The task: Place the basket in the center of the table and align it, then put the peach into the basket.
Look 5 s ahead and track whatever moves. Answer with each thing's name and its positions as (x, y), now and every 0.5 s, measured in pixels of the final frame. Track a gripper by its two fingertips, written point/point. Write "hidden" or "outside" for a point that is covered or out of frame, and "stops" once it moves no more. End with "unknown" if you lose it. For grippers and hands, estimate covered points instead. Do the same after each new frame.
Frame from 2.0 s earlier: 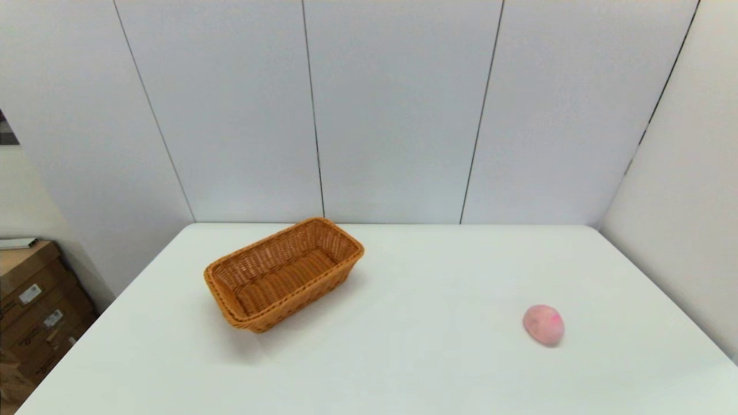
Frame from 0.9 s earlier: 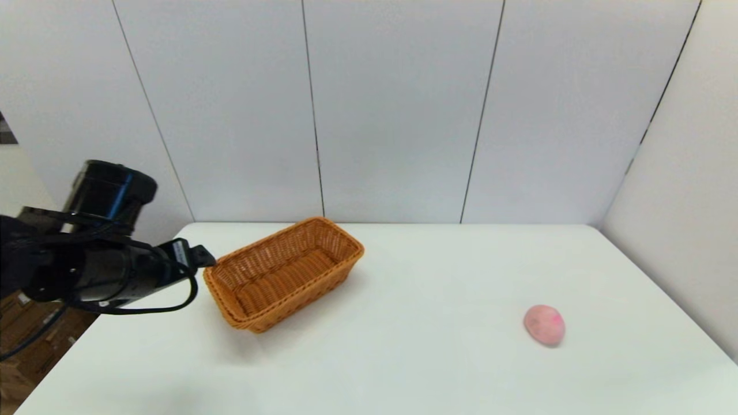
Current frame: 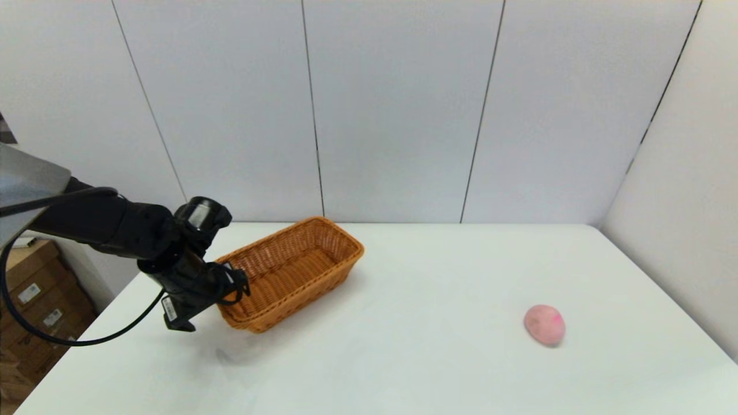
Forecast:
brown wicker basket: (285, 274) (285, 274) (284, 276) (318, 278) (372, 287) (395, 322) (393, 331) (390, 325) stops
robot's left gripper: (193, 330)/(244, 297) (210, 333)/(235, 315) (229, 323)/(235, 318) (250, 303)/(255, 297) (289, 312)/(295, 308) (316, 338)/(323, 336) (314, 347)/(321, 346) (312, 340)/(318, 338) (298, 338)/(330, 328) (232, 283)/(275, 268) (118, 272)/(181, 257)

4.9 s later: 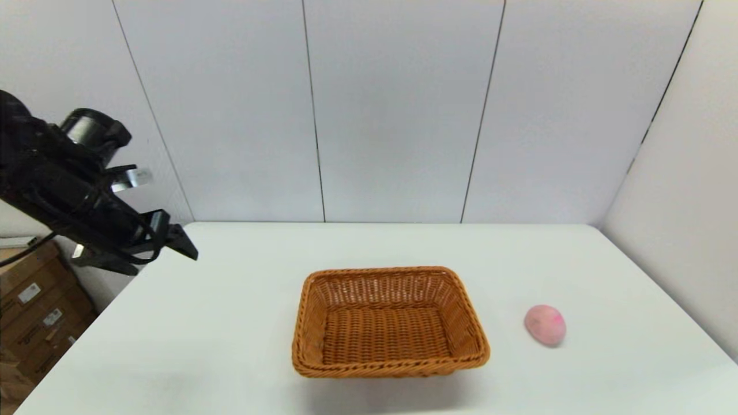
robot's left gripper: (139, 274)/(197, 259) (31, 299)/(112, 281) outside outside outside stops
robot's right gripper: outside outside outside outside outside outside (610, 284)/(686, 295) (537, 284)/(599, 297) (536, 311)/(595, 324) (536, 324)/(576, 333) (544, 327)/(546, 328)

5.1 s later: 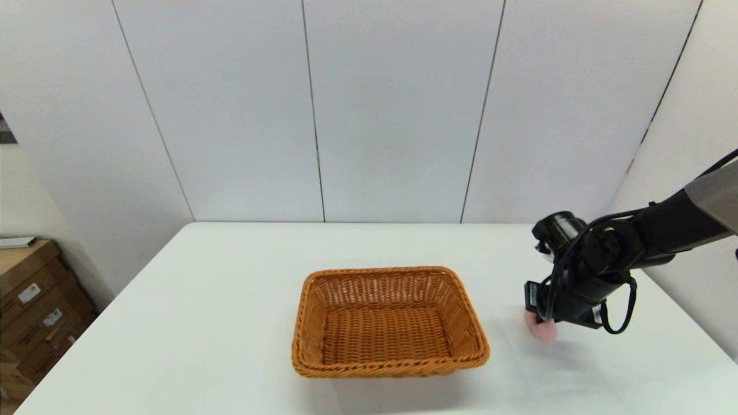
pink peach: (542, 320) (530, 285) (469, 269) (408, 295) (395, 324) (400, 330) stops
robot's right gripper: (543, 324)/(545, 324) (535, 287)/(537, 288) (474, 270)/(476, 270) (406, 295)/(411, 294) (376, 307)/(410, 302) (424, 267)/(466, 271) (530, 230)/(573, 243) (568, 213)/(614, 230) (605, 232)/(651, 255) (734, 329)/(732, 340) outside

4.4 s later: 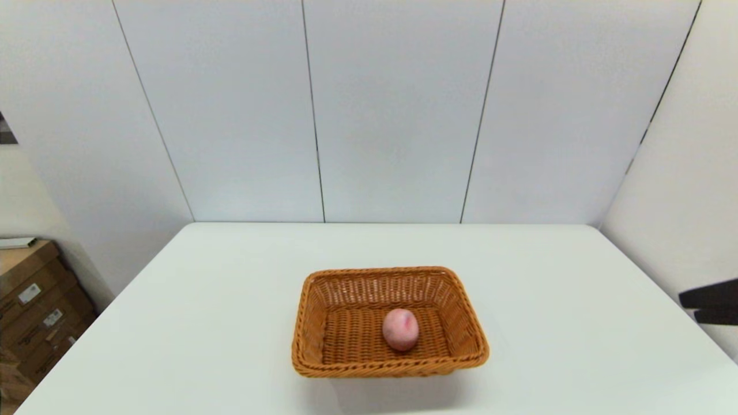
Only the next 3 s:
robot's right gripper: (697, 298)/(711, 316) outside outside outside outside stops

